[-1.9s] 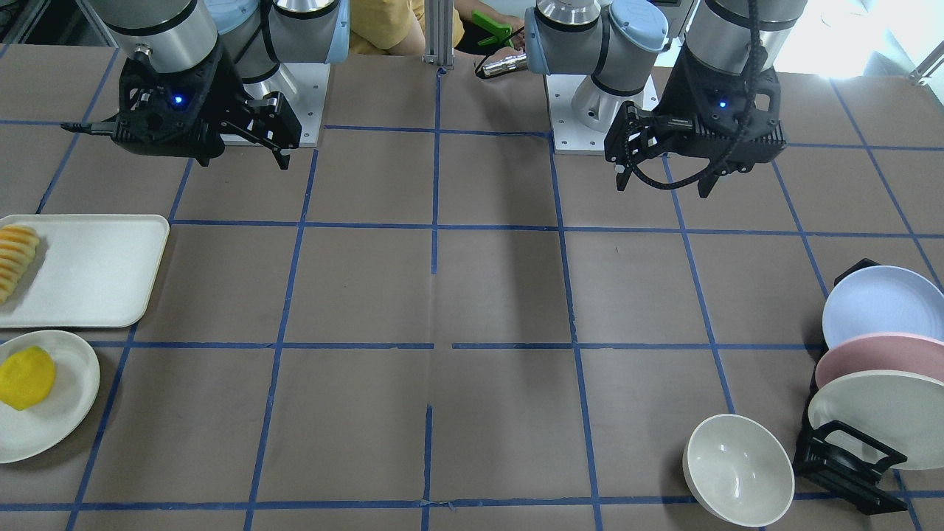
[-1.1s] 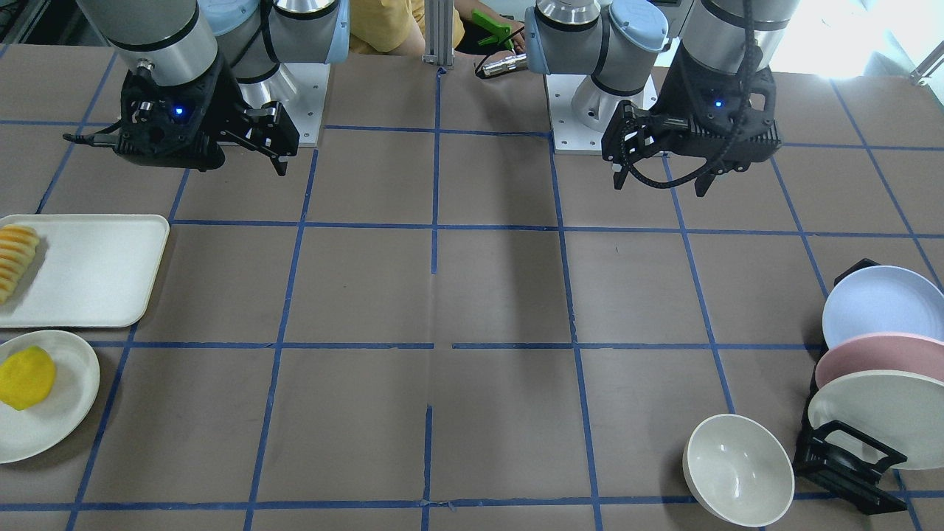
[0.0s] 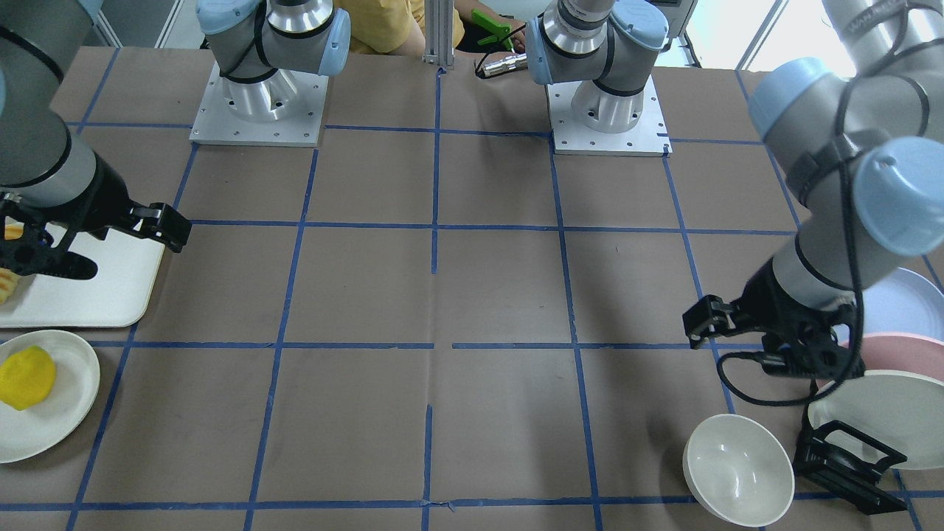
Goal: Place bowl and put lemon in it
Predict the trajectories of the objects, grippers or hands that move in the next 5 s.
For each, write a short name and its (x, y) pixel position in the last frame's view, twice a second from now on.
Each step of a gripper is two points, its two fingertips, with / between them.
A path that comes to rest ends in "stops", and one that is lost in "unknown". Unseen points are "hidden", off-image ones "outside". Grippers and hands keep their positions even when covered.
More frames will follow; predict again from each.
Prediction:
white bowl: (739, 469) (739, 469) (739, 469) (739, 469) (739, 469) (738, 469) (734, 470) (729, 472) (709, 464) (614, 442) (471, 400)
yellow lemon: (25, 378) (25, 378) (25, 378) (25, 378) (25, 378) (22, 371) (14, 352) (41, 324) (78, 305) (111, 296) (149, 287)
robot's left gripper: (757, 345)/(691, 342) (790, 429)/(726, 419) (800, 450)/(738, 439) (802, 461)/(742, 453) (802, 464)/(743, 460) (792, 466)/(736, 462) (771, 469)/(745, 468) (764, 474)/(764, 474) (757, 466)/(757, 466) (624, 441)/(624, 441) (455, 400)/(455, 400)
robot's right gripper: (178, 243)/(107, 230) (112, 296)/(39, 291) (52, 358)/outside (46, 375)/outside (52, 374)/outside (45, 376)/outside (30, 357)/outside (60, 318)/(11, 320) (105, 300)/(56, 300) (143, 291)/(95, 290) (182, 282)/(134, 280)

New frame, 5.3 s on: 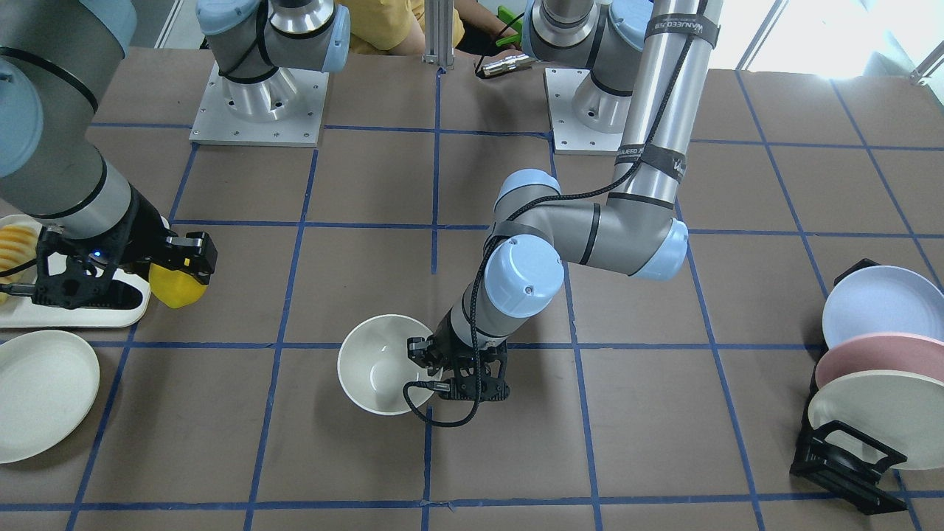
white bowl: (388, 364) (406, 358) (425, 351) (438, 347) stops
yellow lemon: (177, 280) (217, 282) (257, 285) (301, 293) (357, 320) (413, 346) (430, 352) (437, 352) stops
robot's left gripper: (432, 370)/(432, 370) (450, 343)/(450, 343) (477, 347)/(477, 347) (508, 349)/(471, 351) (575, 311)/(514, 308) (627, 235)/(557, 221) (644, 204)/(572, 191) (663, 196)/(588, 185) (686, 196)/(612, 189) stops
robot's right gripper: (203, 277)/(156, 275) (254, 275)/(209, 272) (288, 281)/(243, 277) (316, 287)/(271, 283) (362, 299)/(318, 296) (428, 344)/(386, 340) (456, 351)/(418, 348) (456, 352)/(419, 349) (452, 347)/(415, 344) (459, 347)/(404, 342) (418, 332)/(355, 325)

